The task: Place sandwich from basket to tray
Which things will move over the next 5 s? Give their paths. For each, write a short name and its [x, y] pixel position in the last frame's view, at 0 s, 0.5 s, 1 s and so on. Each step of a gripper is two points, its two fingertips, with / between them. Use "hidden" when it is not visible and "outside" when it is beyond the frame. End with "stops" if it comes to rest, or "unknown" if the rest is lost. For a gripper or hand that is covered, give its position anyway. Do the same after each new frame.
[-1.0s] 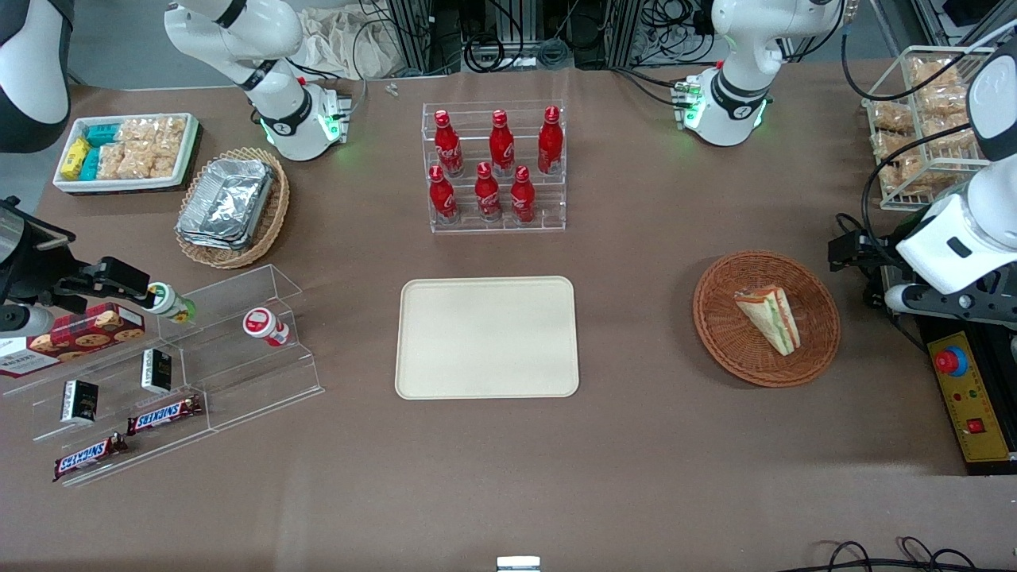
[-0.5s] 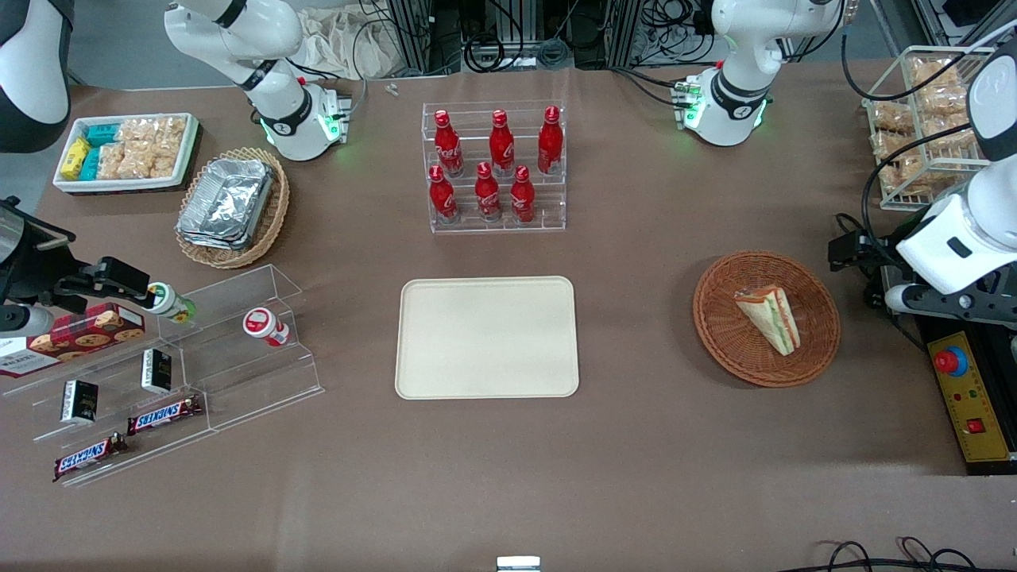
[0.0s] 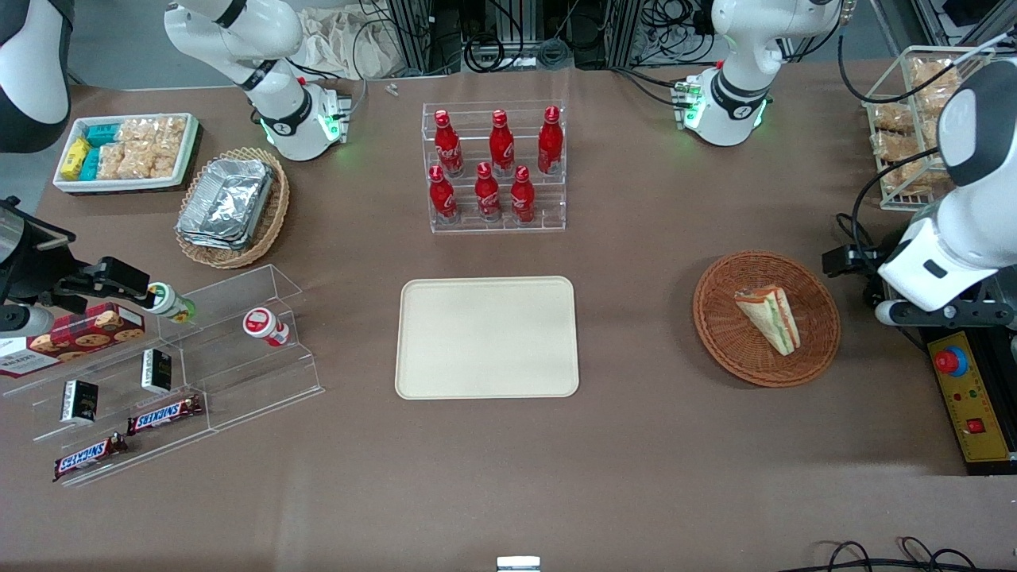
wrapped triangular sandwich: [771, 318] [771, 318] [771, 318] [771, 318] [771, 318] [771, 318] [772, 318] [796, 317] [802, 305] [753, 298] [633, 315]
gripper: [830, 273]/[894, 273] [794, 288]/[845, 273] [772, 299]/[810, 274] [764, 308]/[797, 282] [756, 311]/[788, 287] [759, 320]/[782, 301] [762, 319]/[772, 309] [786, 315]/[793, 309] [812, 298]/[821, 291] [738, 287]/[749, 282] [622, 305]/[633, 303]

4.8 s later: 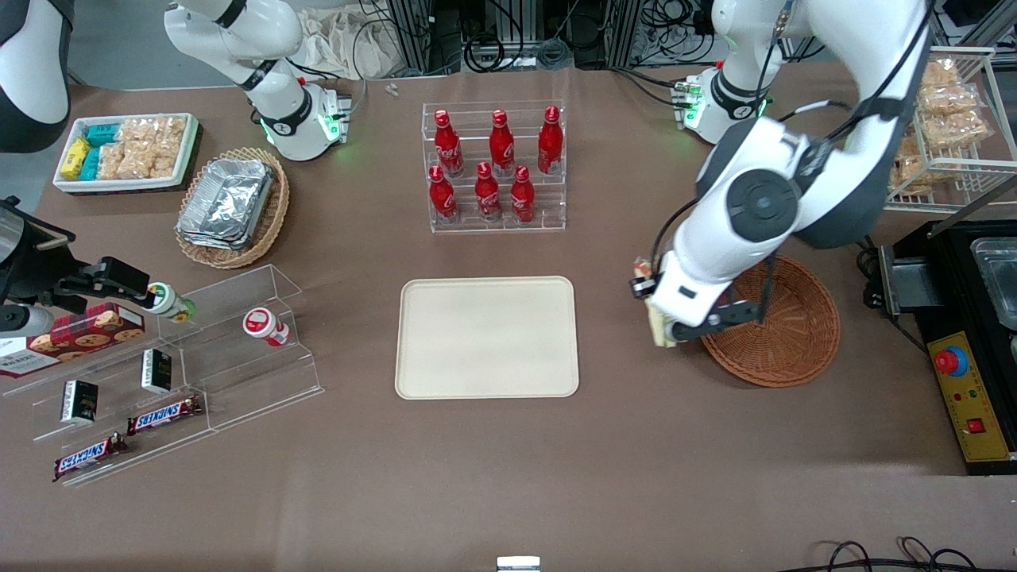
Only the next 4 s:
wrapped triangular sandwich: [661, 305] [583, 334] [575, 336] [566, 339] stops
gripper: [654, 296]/[665, 292] [576, 318]/[585, 317] [557, 339]/[566, 337] [554, 335]/[562, 334] [541, 338]/[572, 333] [549, 351]/[594, 340] [601, 338]/[651, 323] [673, 311]/[730, 300] [792, 276]/[854, 276]

